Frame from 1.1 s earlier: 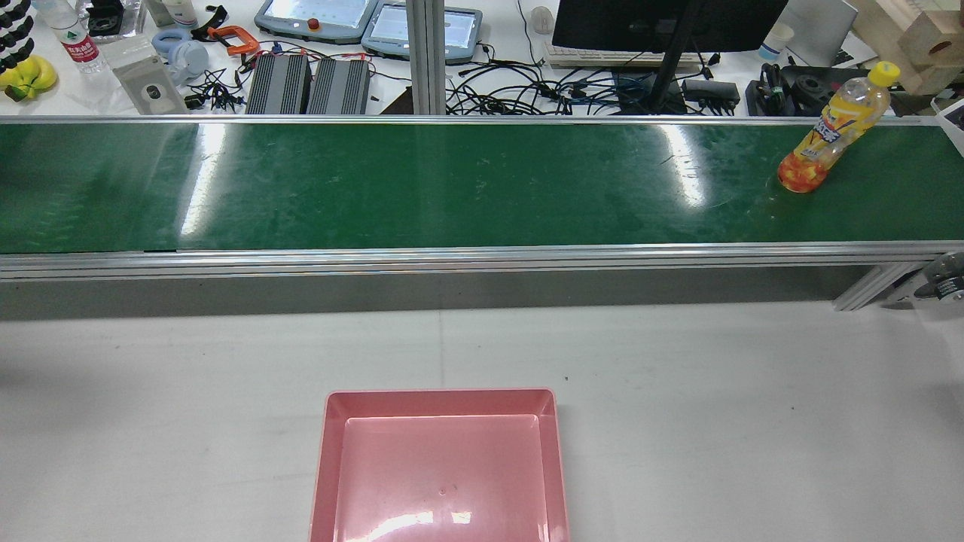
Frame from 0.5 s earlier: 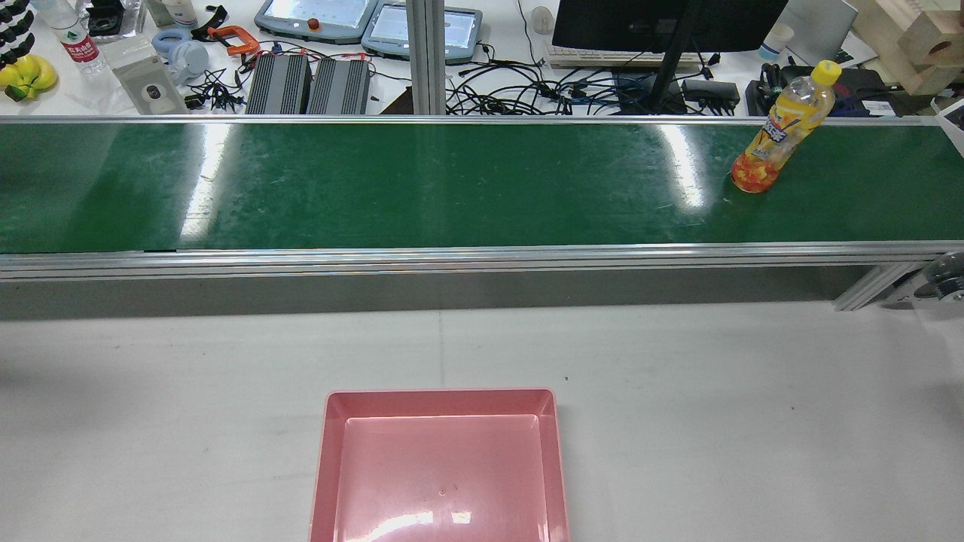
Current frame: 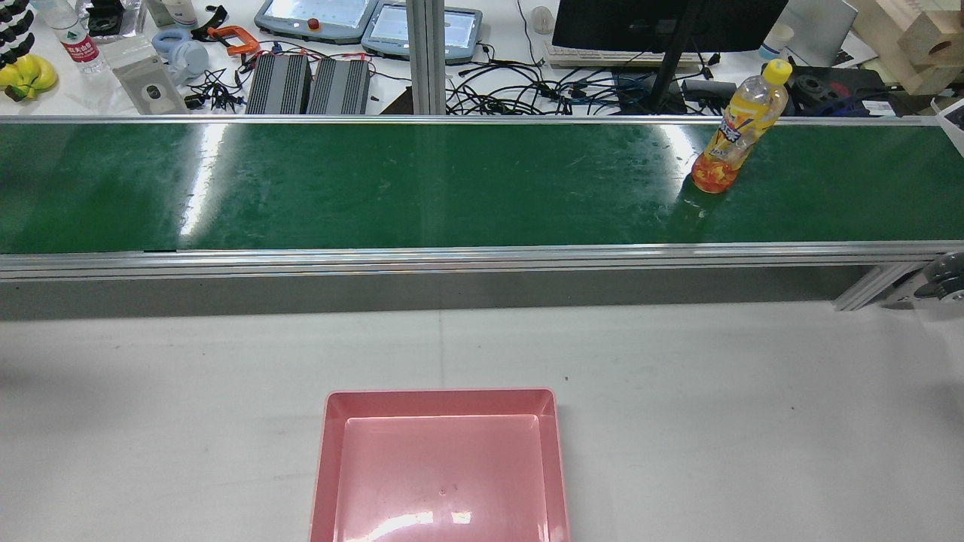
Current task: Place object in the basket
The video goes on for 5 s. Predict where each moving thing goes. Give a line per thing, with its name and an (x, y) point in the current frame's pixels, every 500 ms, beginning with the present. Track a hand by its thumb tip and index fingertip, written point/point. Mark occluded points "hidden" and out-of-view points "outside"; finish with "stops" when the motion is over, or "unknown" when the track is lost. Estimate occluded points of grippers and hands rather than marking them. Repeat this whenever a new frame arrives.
yellow-capped orange drink bottle: (741, 128) (695, 128) (653, 128) (610, 128) (567, 127) (524, 126) (482, 126) (436, 126) (390, 126) (343, 125) (296, 125)
black and white robot hand: (0, 87)/(21, 0) (0, 87)/(21, 0) (1, 100)/(20, 1) (1, 114)/(20, 3) (3, 116)/(18, 2) (41, 136)/(48, 10) (89, 151)/(86, 27) (110, 150)/(102, 20) (140, 168)/(139, 40) (156, 172)/(167, 51) (170, 166)/(182, 50)

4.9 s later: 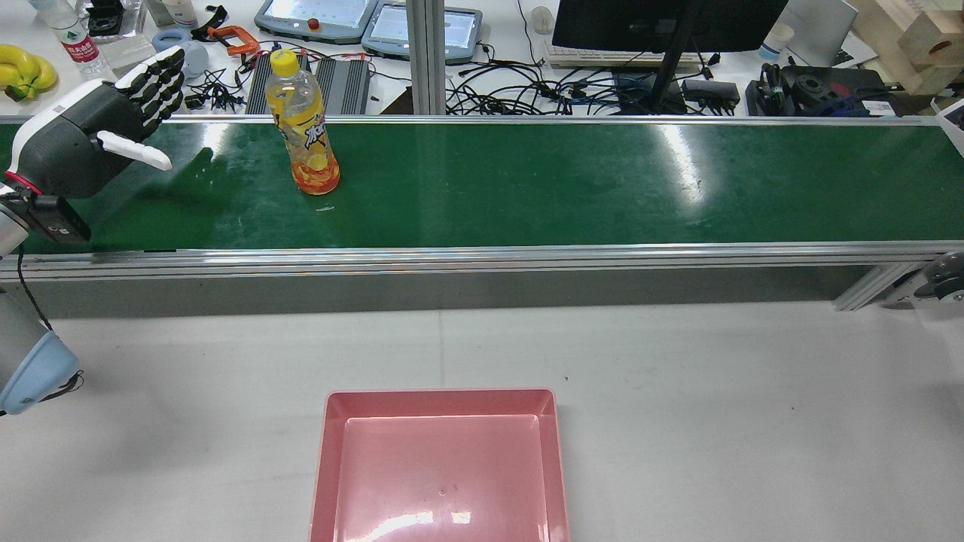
yellow-capped orange drink bottle: (303, 125) (255, 123) (210, 123) (168, 130) (133, 137) (132, 130) (160, 170) (149, 255) (186, 351) (249, 420) (295, 451)
black and white robot hand: (169, 166)/(181, 50) (176, 170)/(191, 53) (168, 160)/(185, 36) (161, 143)/(168, 36) (155, 118)/(142, 48) (150, 105)/(139, 41) (146, 140)/(142, 73) (131, 236)/(130, 160) (167, 343)/(166, 263) (233, 404)/(248, 328) (276, 401)/(329, 345)

